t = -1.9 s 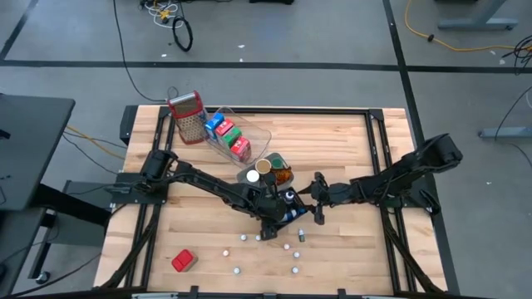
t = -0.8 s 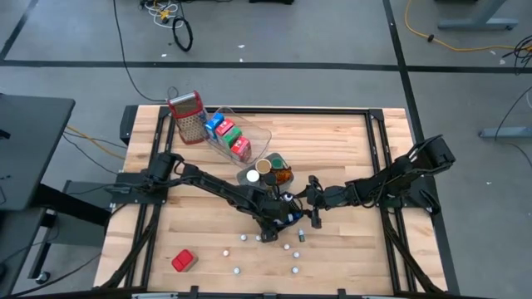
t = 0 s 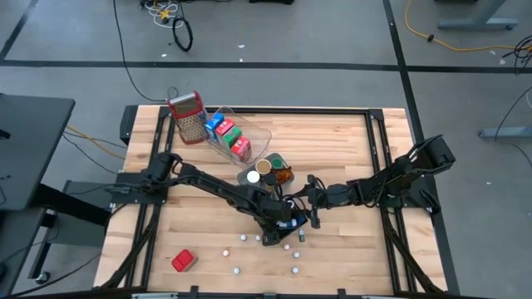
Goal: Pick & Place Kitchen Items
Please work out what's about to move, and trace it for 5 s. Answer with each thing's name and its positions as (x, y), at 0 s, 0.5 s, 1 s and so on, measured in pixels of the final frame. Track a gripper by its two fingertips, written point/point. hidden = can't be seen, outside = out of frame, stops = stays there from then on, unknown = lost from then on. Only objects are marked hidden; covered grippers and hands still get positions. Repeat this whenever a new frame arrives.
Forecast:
blue and white glue bottle: (289, 205) (289, 205) (293, 203) (302, 198) (307, 197) (309, 196) (308, 196) (308, 196) (305, 200) (295, 213) (285, 224)
robot's left gripper: (277, 222)/(278, 230) (278, 220)/(279, 229) (284, 201)/(285, 210) (292, 193)/(293, 203) (300, 191)/(301, 201) (302, 190)/(303, 200) (301, 191)/(303, 201) (299, 190)/(303, 205) (280, 193)/(285, 206) (264, 181)/(270, 195) (262, 183)/(268, 196)
robot's right gripper: (290, 211)/(289, 198) (291, 208)/(290, 194) (305, 212)/(300, 196) (303, 205)/(301, 189) (308, 203)/(305, 192) (308, 202)/(306, 192) (307, 201)/(305, 190) (307, 201)/(304, 190) (306, 203)/(303, 192) (291, 221)/(287, 212) (273, 230)/(271, 221)

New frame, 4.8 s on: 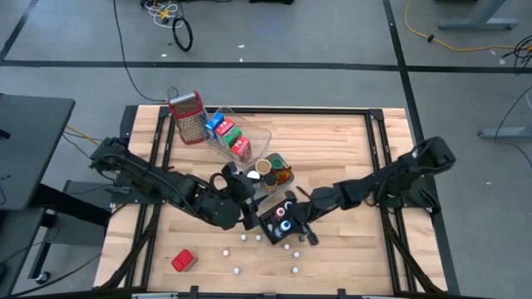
robot's left gripper: (261, 181)/(267, 194) (262, 183)/(268, 197) (262, 183)/(268, 197) (262, 183)/(268, 197) (263, 184)/(268, 198) (262, 197)/(266, 210) (260, 220)/(260, 232) (253, 224)/(253, 236) (249, 228)/(247, 241) (245, 233)/(244, 245) (246, 235)/(245, 244)
robot's right gripper: (281, 235)/(277, 226) (271, 227)/(270, 218) (279, 233)/(276, 224) (279, 230)/(276, 219) (281, 232)/(277, 219) (300, 226)/(294, 213) (305, 217)/(300, 203) stops

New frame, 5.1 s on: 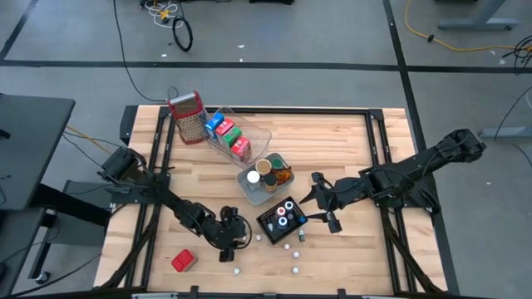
black mesh basket: (282, 220) (282, 220) (282, 220) (282, 220) (282, 220) (282, 220) (282, 220) (282, 220) (282, 220) (283, 219) (289, 213)
red and white glue bottle: (281, 213) (281, 213) (281, 213) (281, 213) (281, 213) (281, 213) (281, 213) (281, 213) (281, 213) (282, 212) (288, 205)
small blue-capped bottle: (302, 219) (302, 219) (302, 219) (302, 219) (302, 219) (302, 219) (302, 219) (302, 219) (302, 219) (303, 218) (309, 211)
small white-capped vial: (244, 238) (244, 238) hidden hidden hidden hidden (273, 220) (273, 220) (273, 220) (274, 219) (280, 213)
robot's left gripper: (246, 235)/(245, 243) (247, 237)/(247, 241) (267, 232)/(266, 237) (270, 217)/(270, 221) (268, 214)/(269, 224) (261, 235)/(260, 245) (259, 235)/(258, 245) (260, 236)/(259, 246) (262, 238)/(261, 244) (271, 241)/(270, 246) (278, 225)/(277, 230)

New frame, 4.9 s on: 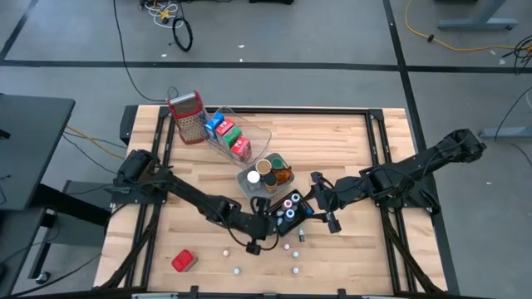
robot's left gripper: (277, 227)/(276, 231) (284, 216)/(283, 220) (282, 212)/(282, 217) (279, 213)/(278, 222) (268, 235)/(265, 244) (264, 216)/(262, 225) (263, 208)/(261, 218) stops
robot's right gripper: (303, 218)/(299, 204) (302, 218)/(298, 204) (300, 216)/(296, 202) (300, 212)/(297, 198) (300, 212)/(297, 198) (304, 245)/(298, 232) (315, 255)/(306, 246) (309, 242)/(299, 237) (307, 240)/(298, 237) (302, 242)/(299, 240) (292, 214)/(290, 210)

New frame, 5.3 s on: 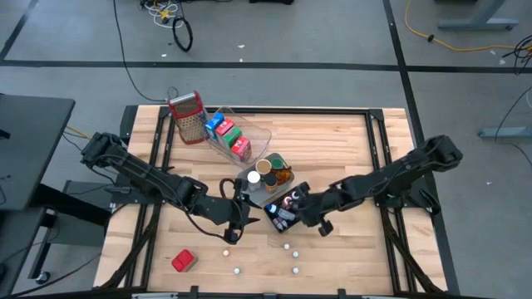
robot's left gripper: (262, 208)/(260, 218) (261, 208)/(259, 218) (261, 207)/(260, 217) (271, 207)/(269, 216) (272, 202)/(270, 211) (269, 200)/(268, 206) (269, 205)/(269, 206) (278, 211)/(278, 211) (281, 210)/(280, 211) (276, 211)/(276, 211) (274, 205)/(274, 205)

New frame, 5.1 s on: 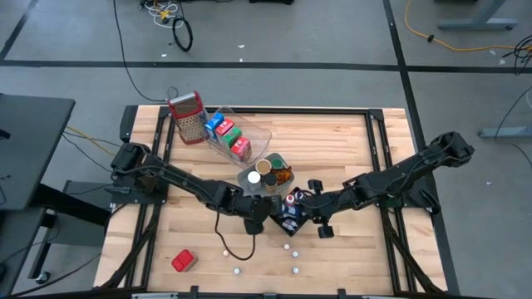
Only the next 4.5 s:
small blue-capped bottle: hidden (313, 207) (306, 213) (303, 216) (303, 217) hidden hidden hidden hidden hidden
small white-capped vial: (290, 228) (290, 228) (278, 226) (273, 225) stops
robot's right gripper: (302, 218)/(300, 212) (317, 199)/(318, 193) (311, 206)/(311, 206) (306, 213)/(306, 213) (296, 215)/(296, 215) (290, 213)/(289, 210) (286, 219)/(286, 209) (284, 222)/(283, 209) (280, 223)/(279, 212) (280, 224)/(280, 214)

